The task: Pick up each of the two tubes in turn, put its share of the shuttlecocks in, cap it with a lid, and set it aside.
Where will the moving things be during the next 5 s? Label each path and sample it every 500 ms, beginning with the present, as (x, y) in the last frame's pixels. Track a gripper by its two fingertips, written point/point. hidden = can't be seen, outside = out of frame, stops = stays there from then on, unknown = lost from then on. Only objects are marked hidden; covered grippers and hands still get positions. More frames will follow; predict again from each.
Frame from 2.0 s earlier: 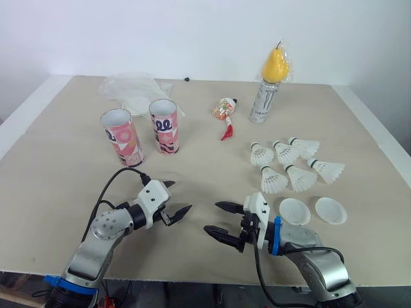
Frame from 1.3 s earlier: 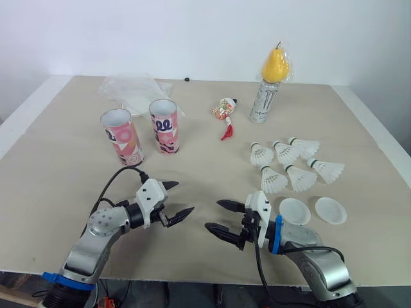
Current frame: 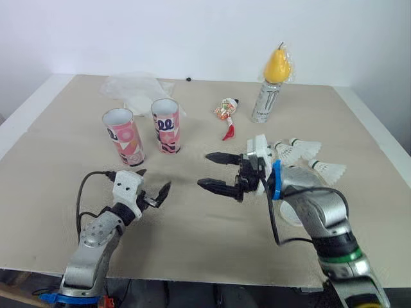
pink patterned tube: (123, 138) (123, 138) (123, 138) (123, 135) (121, 133) (121, 131) (121, 134) (145, 145) (175, 160) (205, 174) (207, 174)
left gripper: (146, 169)/(171, 182) (109, 167)/(143, 166) (109, 158)/(143, 159) (109, 152)/(144, 154) (110, 147)/(144, 149) (115, 144)/(143, 147) (114, 146)/(142, 151) (135, 156)/(156, 166) (162, 168)/(174, 183) (188, 180)/(193, 200) (189, 180)/(194, 200)
right gripper: (205, 156)/(197, 183) (210, 147)/(205, 171) (208, 148)/(202, 171) (208, 148)/(202, 171) (209, 150)/(203, 174) (209, 150)/(203, 175) (208, 149)/(200, 175) (229, 157)/(214, 177) (254, 167)/(233, 179) (280, 178)/(251, 182) (280, 178)/(260, 181)

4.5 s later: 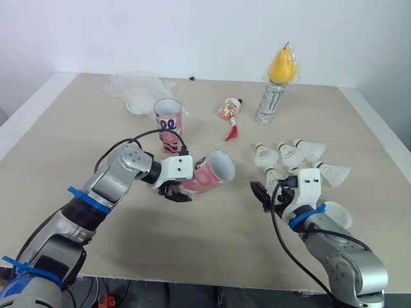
white shuttlecock: (277, 181) (278, 181) (279, 182) (282, 168) (284, 155) (259, 144) (232, 153) hidden hidden hidden hidden
white shuttlecock: (306, 180) (307, 180) (309, 181) hidden hidden (316, 180) (318, 180) (318, 180) (315, 179) (312, 177) (311, 177)
right gripper: (280, 178)/(251, 182) (280, 178)/(260, 181) (280, 178)/(268, 180) (280, 169)/(271, 170) (280, 159)/(273, 160) (254, 154)/(250, 158) (238, 153)/(230, 166) (258, 104)/(247, 145) (267, 133)/(246, 151) (274, 155)/(244, 155) (271, 153)/(242, 149)

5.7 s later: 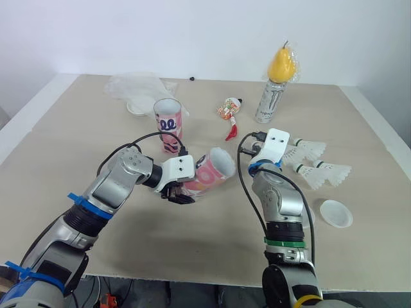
pink patterned tube: (207, 173) (209, 173) (210, 172) (211, 172) (211, 173) (212, 175) (215, 178) stops
white shuttlecock: (264, 155) (270, 117) (259, 113) (235, 146) (232, 150) hidden hidden hidden hidden hidden hidden
white shuttlecock: (310, 176) hidden (314, 177) (314, 177) (314, 177) (314, 176) (314, 175) (314, 175) (314, 175) (315, 173) (317, 161)
left gripper: (191, 182)/(195, 201) (192, 181)/(197, 201) (193, 181)/(199, 202) (195, 181)/(201, 203) (195, 182)/(200, 204) (195, 184)/(200, 206) (197, 186)/(202, 207) stops
right gripper: (263, 149)/(255, 148) (265, 117)/(258, 119) (255, 122)/(251, 127) (236, 153)/(231, 161) (244, 136)/(236, 159) (283, 129)/(267, 160) (336, 175)/(306, 179) (326, 173)/(303, 176) (316, 171)/(299, 173) (308, 168)/(297, 170) (307, 162)/(301, 163)

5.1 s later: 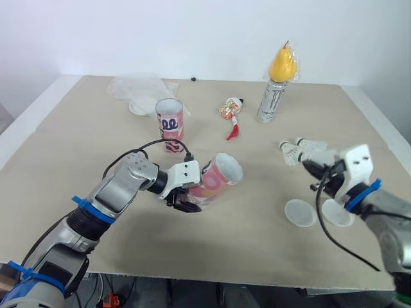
pink patterned tube: (215, 181) (218, 178) (220, 177) (219, 177) (219, 178) (221, 178) (220, 177) (220, 177) (224, 175) (228, 173) (225, 177)
white shuttlecock: (317, 159) (271, 152) (240, 158) (230, 167) (229, 170) (230, 171) hidden hidden (230, 169) (231, 165) (226, 170)
left gripper: (198, 189)/(202, 210) (201, 187)/(206, 208) (203, 186)/(208, 207) (202, 186)/(207, 207) (202, 186)/(206, 207) (203, 186)/(207, 207) (203, 185)/(207, 206) (202, 185)/(207, 206) (209, 184)/(215, 205) (219, 182)/(227, 202) (222, 184)/(231, 204)
right gripper: (307, 160)/(302, 162) (266, 159)/(261, 165) (242, 156)/(242, 173) (254, 130)/(254, 162) (248, 141)/(248, 162) (225, 171)/(227, 175) (217, 176)/(219, 180) (223, 170)/(224, 174) (244, 158)/(245, 162) (268, 162)/(268, 166) (291, 184)/(289, 191)

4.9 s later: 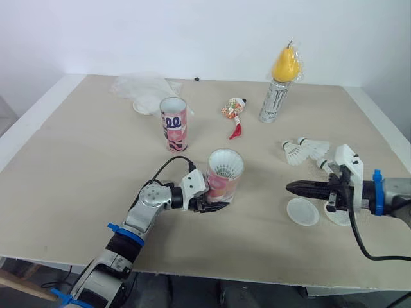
pink patterned tube: (224, 176) (228, 182) (229, 183) stops
white shuttlecock: (225, 169) (229, 174) (231, 175) (231, 176) (231, 176) (232, 176) (234, 176) hidden hidden hidden hidden
round white lid: (302, 212) (302, 212) (302, 212) (302, 211) (294, 190) (275, 171) (248, 164) (238, 169) stops
left gripper: (222, 183)/(230, 203) (225, 188)/(233, 209) (226, 189)/(235, 211) (227, 190)/(236, 211) stops
right gripper: (286, 185)/(286, 189) (310, 179)/(301, 201) (303, 187)/(299, 207) (297, 197)/(296, 203) (288, 174)/(287, 179) (267, 153)/(266, 158) (236, 147)/(237, 152) (227, 153)/(228, 159) (226, 154)/(228, 159) (226, 153)/(229, 161) (226, 151)/(232, 165)

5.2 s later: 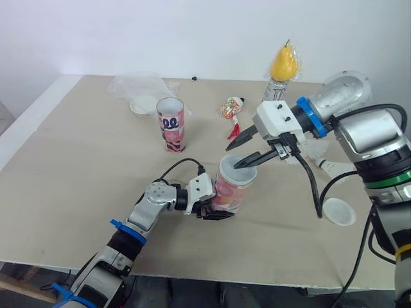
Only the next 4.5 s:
left gripper: (227, 192)/(235, 214) (227, 192)/(235, 214) (227, 192)/(235, 214) (227, 192)/(234, 214) (226, 193)/(234, 215) (226, 194)/(233, 216) (225, 194)/(233, 217) (225, 193)/(233, 217) (219, 188)/(225, 216) (204, 185)/(209, 214)
right gripper: (226, 150)/(234, 167) (227, 156)/(232, 169) (227, 162)/(231, 170) (228, 168)/(230, 172) (228, 169)/(230, 173) (228, 171)/(230, 175) (244, 155)/(245, 159) (266, 156)/(265, 163) (247, 193)/(240, 219) (235, 196)/(229, 224)

